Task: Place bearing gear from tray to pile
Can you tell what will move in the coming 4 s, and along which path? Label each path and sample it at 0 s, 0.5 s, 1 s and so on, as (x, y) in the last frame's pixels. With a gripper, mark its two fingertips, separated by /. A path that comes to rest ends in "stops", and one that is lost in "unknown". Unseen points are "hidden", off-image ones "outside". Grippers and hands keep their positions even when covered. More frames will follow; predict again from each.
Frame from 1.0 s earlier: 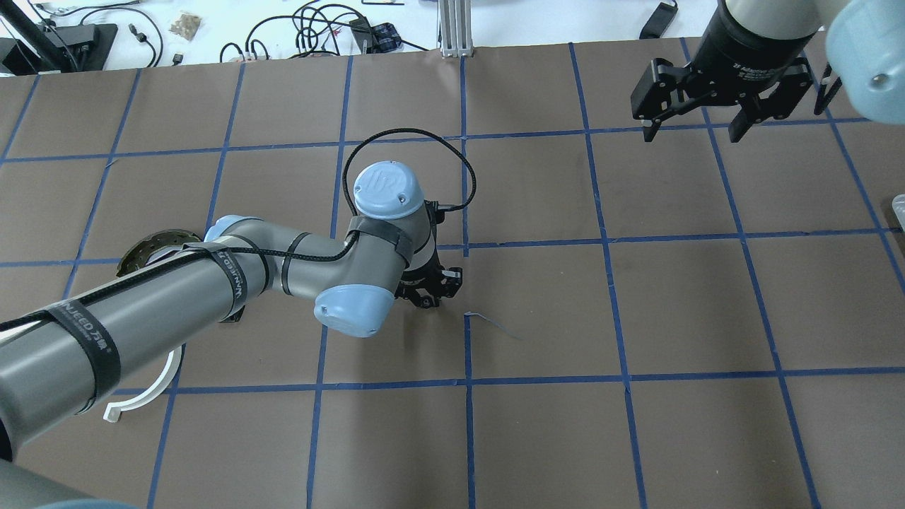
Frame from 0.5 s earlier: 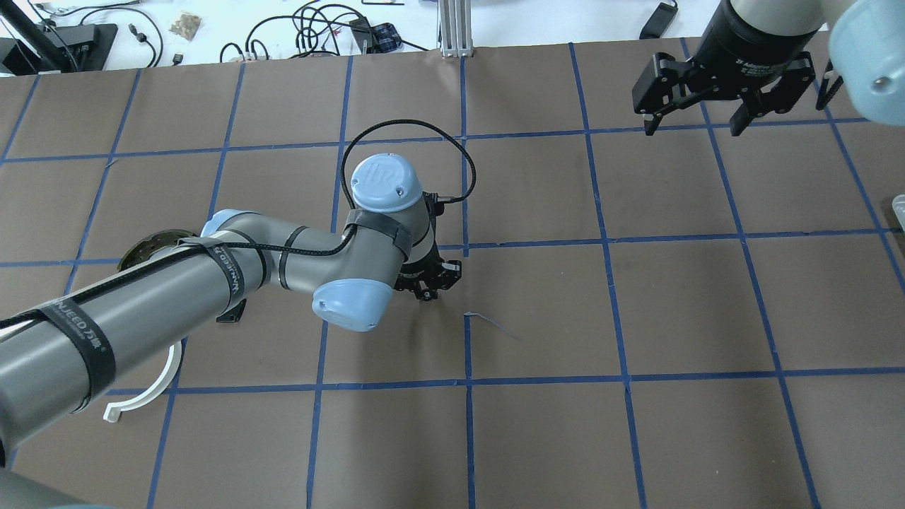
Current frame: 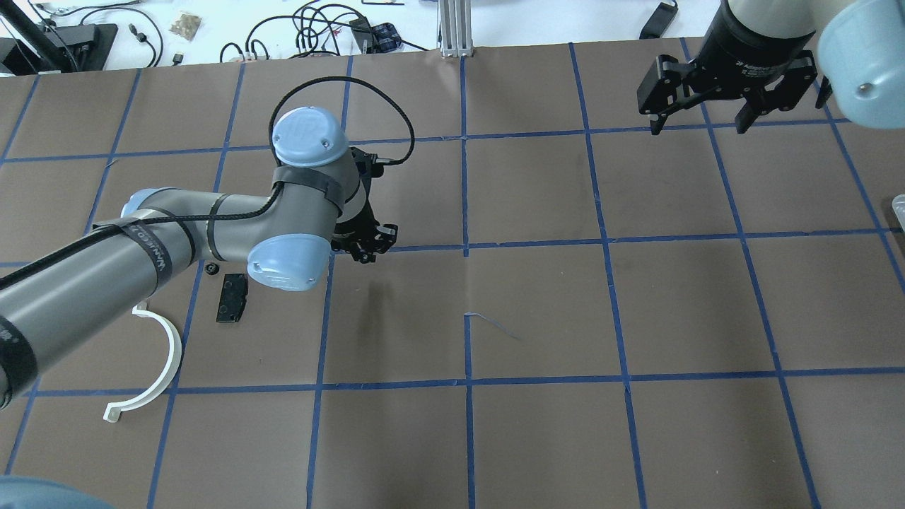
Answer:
robot's left gripper: (360, 257)/(373, 257) (260, 249)/(273, 252) (199, 276)/(210, 279) (196, 282)/(207, 286) (183, 278)/(217, 287) (171, 250)/(220, 258) (168, 185)/(236, 187) (201, 176)/(278, 170) (208, 170)/(285, 166)
robot's right gripper: (657, 126)/(736, 125) (664, 138)/(744, 134) (632, 169)/(712, 164) stops

